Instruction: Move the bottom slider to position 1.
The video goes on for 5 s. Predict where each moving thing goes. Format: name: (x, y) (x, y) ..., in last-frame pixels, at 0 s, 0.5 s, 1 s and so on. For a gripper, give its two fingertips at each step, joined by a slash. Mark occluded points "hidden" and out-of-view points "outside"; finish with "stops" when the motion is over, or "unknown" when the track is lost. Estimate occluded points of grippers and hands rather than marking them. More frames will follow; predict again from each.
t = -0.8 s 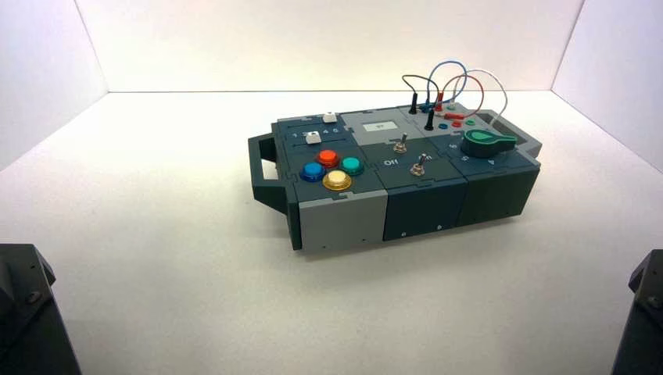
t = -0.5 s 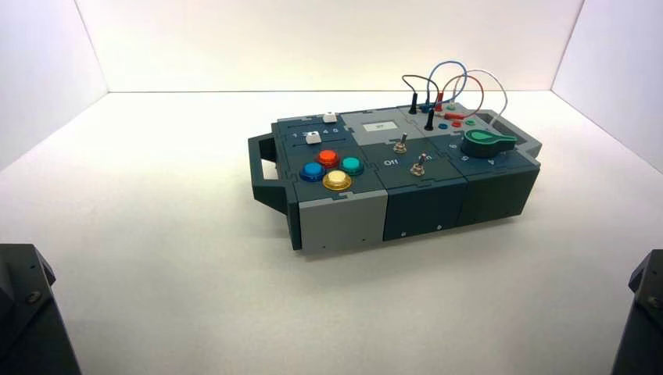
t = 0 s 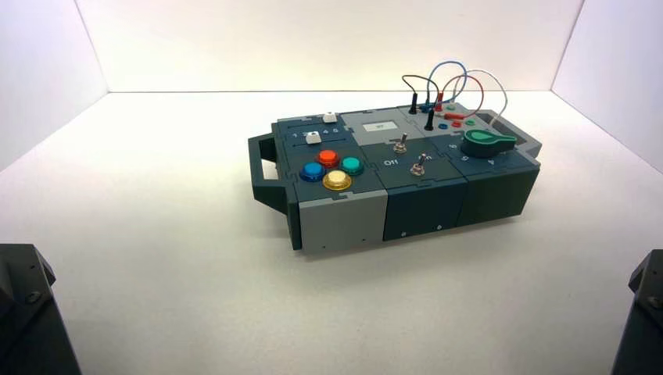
robot's left gripper: outside outside (284, 41)/(284, 41) (316, 87)/(316, 87) (324, 118)/(324, 119) (332, 118)/(332, 118) (328, 129)/(328, 129) (324, 125)/(324, 125) (323, 126)/(323, 126) (321, 129)/(321, 129) (319, 130)/(319, 130)

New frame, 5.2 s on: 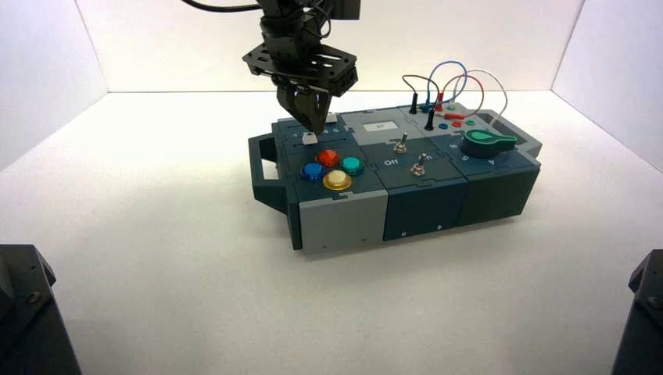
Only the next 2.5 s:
robot's left gripper: (318, 130)/(318, 130) (313, 133)/(313, 133) (309, 133)/(309, 133) (305, 139)/(305, 139) (304, 139)/(304, 139) (318, 133)/(318, 133)

